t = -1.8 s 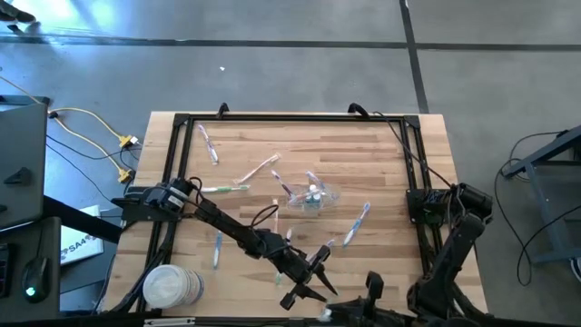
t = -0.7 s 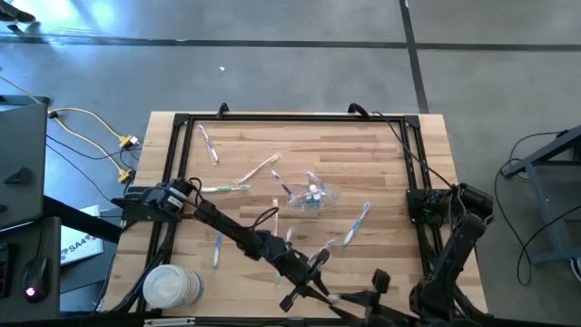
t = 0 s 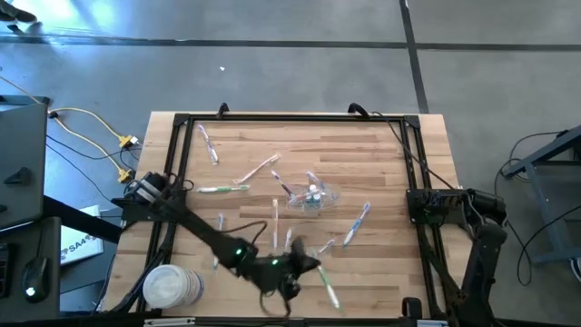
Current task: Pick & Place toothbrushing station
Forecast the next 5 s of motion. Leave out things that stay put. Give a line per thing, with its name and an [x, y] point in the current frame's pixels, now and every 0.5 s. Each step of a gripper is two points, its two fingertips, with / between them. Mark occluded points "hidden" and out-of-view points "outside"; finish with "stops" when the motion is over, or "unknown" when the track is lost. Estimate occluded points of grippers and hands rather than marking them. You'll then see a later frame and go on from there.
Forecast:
wrapped green toothbrush: [326, 281] [316, 289] [308, 295] [308, 292] [310, 286] [312, 284] [310, 280] [310, 277] [310, 276] [330, 250] [349, 219]
robot's left gripper: [320, 263]/[320, 263] [307, 277]/[306, 276] [307, 276]/[307, 276] [308, 274]/[308, 274] [311, 268]/[311, 268] [314, 270]/[314, 270] [314, 271]/[313, 271] [315, 276]/[314, 276] [314, 287]/[313, 287] [302, 253]/[303, 255] [295, 210]/[295, 213]
robot's right gripper: outside outside/[349, 318] [325, 299]/[330, 285] [311, 284]/[317, 272] [308, 285]/[314, 273] [306, 282]/[312, 270] [311, 278]/[311, 277] [311, 277]/[312, 276] [311, 276]/[312, 275] [334, 249]/[334, 248] [359, 216]/[360, 215]

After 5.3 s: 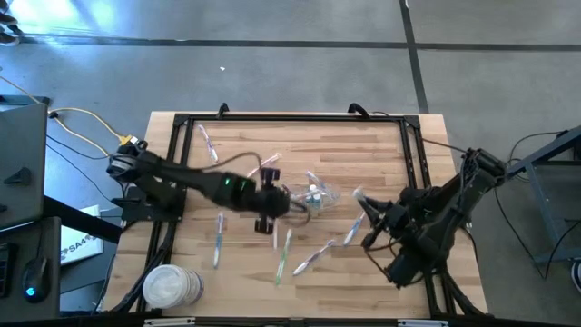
wrapped green toothbrush: [360, 200] [376, 180] [377, 175] [396, 154] [409, 163] [414, 166] [421, 138] [428, 117] [437, 122] [445, 138] [418, 152]
robot's left gripper: [284, 197]/[284, 201] [285, 172]/[284, 176] [281, 163]/[281, 166] [278, 163]/[278, 166] [285, 157]/[285, 161] [288, 165]/[288, 168] [285, 180]/[284, 183] [279, 187]/[279, 190] [278, 188]/[277, 191] [279, 187]/[279, 190] [280, 200]/[279, 203]
robot's right gripper: [359, 197]/[360, 196] [371, 178]/[372, 177] [374, 173]/[376, 172] [394, 152]/[395, 151] [403, 163]/[404, 161] [407, 167]/[407, 166] [408, 141]/[409, 140] [426, 113]/[427, 113] [427, 121]/[428, 120] [433, 141]/[432, 139] [403, 157]/[403, 155]

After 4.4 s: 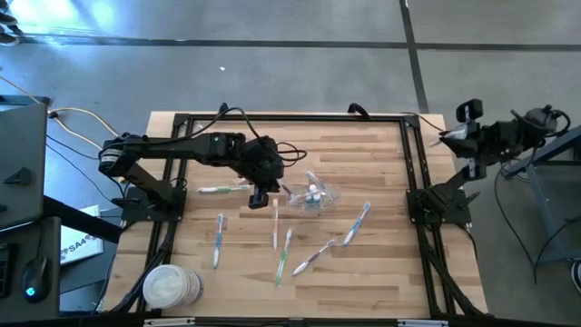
wrapped green toothbrush: [450, 135] [423, 150] [396, 164] [370, 176] [349, 180] [336, 179] [324, 181] [320, 183] [316, 185] stops
robot's left gripper: [279, 187]/[279, 190] [279, 196]/[279, 200] [281, 213]/[280, 217] [274, 236]/[274, 240] [276, 241]/[275, 245] [279, 241]/[279, 245] [279, 241]/[279, 245] [279, 241]/[279, 245] [280, 241]/[279, 245] [280, 241]/[279, 245] [272, 237]/[272, 241]
robot's right gripper: [437, 138]/[437, 137] [407, 153]/[407, 151] [387, 168]/[387, 167] [361, 178]/[361, 177] [347, 184]/[347, 183] [330, 180]/[330, 179] [321, 184]/[320, 183] [319, 183]/[319, 182] [318, 187]/[318, 181] [322, 195]/[321, 181] [339, 207]/[337, 193]

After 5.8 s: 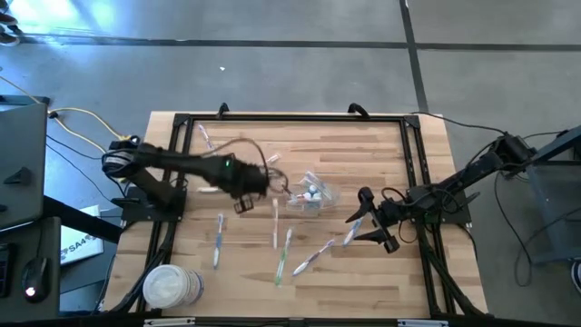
wrapped pink toothbrush: [258, 169] [258, 169] [258, 169] [258, 169] [257, 171] [257, 172] hidden hidden hidden hidden [294, 190]
wrapped green toothbrush: [223, 189] [223, 189] [223, 189] [223, 189] [223, 189] [228, 197] [230, 203] stops
robot's left gripper: [239, 182]/[240, 185] [249, 172]/[251, 176] [256, 165]/[261, 174] [258, 163]/[264, 170] [260, 165]/[267, 172] [260, 171]/[262, 172] [256, 161]/[257, 161] [256, 144]/[256, 144] [280, 188]/[280, 188] [295, 191]/[295, 191] [297, 190]/[297, 190]

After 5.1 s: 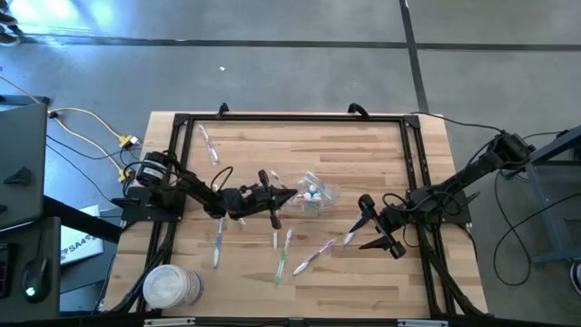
robot's left gripper: [297, 191]/[297, 191] [294, 193]/[294, 193] [296, 194]/[296, 194] [299, 197]/[299, 197] [299, 195]/[299, 197] [299, 198]/[300, 199] [299, 198]/[300, 202] [297, 191]/[300, 201] [298, 190]/[301, 201] [297, 209]/[298, 221] [280, 215]/[279, 227]

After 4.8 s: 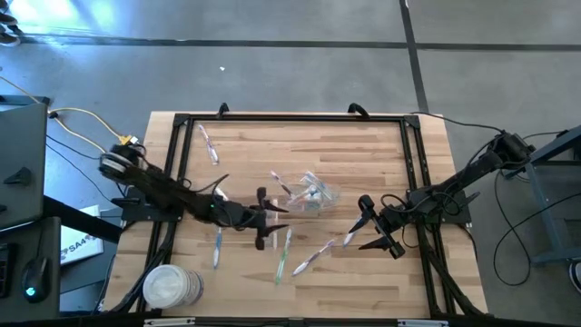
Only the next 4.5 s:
robot's left gripper: [289, 213]/[288, 225] [268, 223]/[266, 235] [242, 217]/[246, 229] [228, 223]/[235, 232] [218, 218]/[227, 226] [215, 233]/[224, 238] [215, 233]/[225, 237] [212, 231]/[222, 236] [213, 229]/[222, 234] [216, 230]/[218, 231]

